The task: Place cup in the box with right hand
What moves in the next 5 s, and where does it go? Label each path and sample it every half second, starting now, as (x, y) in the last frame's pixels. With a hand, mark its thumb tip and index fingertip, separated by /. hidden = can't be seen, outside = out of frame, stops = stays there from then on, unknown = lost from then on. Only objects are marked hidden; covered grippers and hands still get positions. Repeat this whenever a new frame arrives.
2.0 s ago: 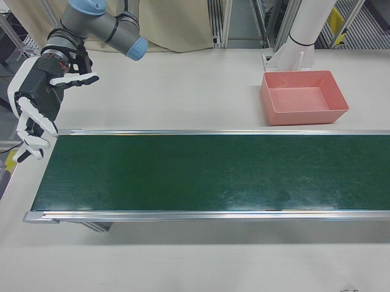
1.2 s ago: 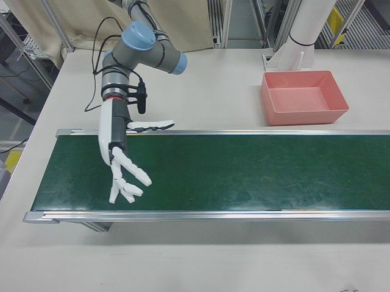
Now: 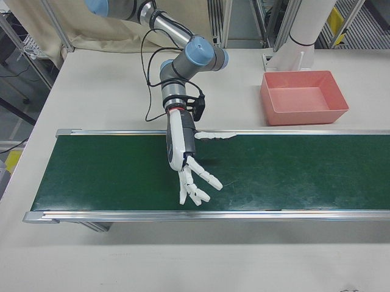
blue plastic cup: hidden hidden hidden hidden hidden hidden (373, 164) (358, 164) (331, 164) (304, 164) (276, 164)
white five-fingered robot hand: (236, 134)/(221, 188) (237, 135)/(216, 196) (240, 135)/(222, 196) (244, 136)/(227, 196) (246, 136)/(231, 196) (246, 138)/(232, 198) (246, 139)/(233, 199) (248, 140)/(236, 200) (250, 141)/(240, 199) (253, 142)/(245, 198) (258, 142)/(251, 197)

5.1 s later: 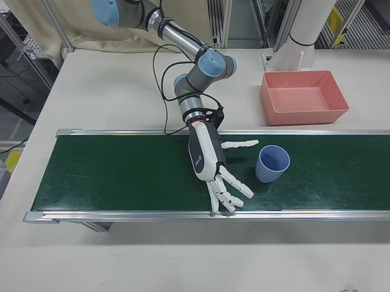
blue plastic cup: (272, 164) (259, 162) (257, 150) (286, 108) (315, 66) (320, 61) (319, 67) (320, 91) (321, 108) stops
white five-fingered robot hand: (258, 142)/(252, 196) (263, 149)/(260, 188) (272, 142)/(273, 170) (296, 97)/(303, 125) (319, 51)/(333, 81) (326, 47)/(341, 79) (329, 52)/(343, 87) (325, 45)/(345, 86) (298, 45)/(313, 94) (223, 61)/(213, 122) (149, 77)/(114, 150)

